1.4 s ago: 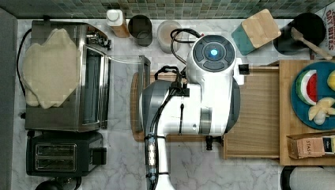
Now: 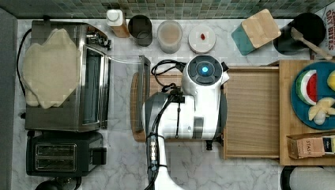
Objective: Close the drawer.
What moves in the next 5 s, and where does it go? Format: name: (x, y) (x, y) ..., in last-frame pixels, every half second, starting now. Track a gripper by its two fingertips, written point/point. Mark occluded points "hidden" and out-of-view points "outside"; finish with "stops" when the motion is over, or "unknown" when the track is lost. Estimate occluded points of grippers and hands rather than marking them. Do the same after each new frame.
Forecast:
wooden drawer with black handle: (251, 112) (251, 112) (251, 112) (251, 112) (253, 112) (259, 112) (274, 112) (298, 112) (303, 112) stops
gripper: (195, 100)/(190, 99) (193, 102)/(189, 101) (194, 97)/(190, 96) (197, 105)/(193, 105) (206, 115)/(202, 114) (212, 113)/(208, 112) (227, 108)/(224, 108) (255, 107)/(251, 106) (260, 106)/(255, 106) stops

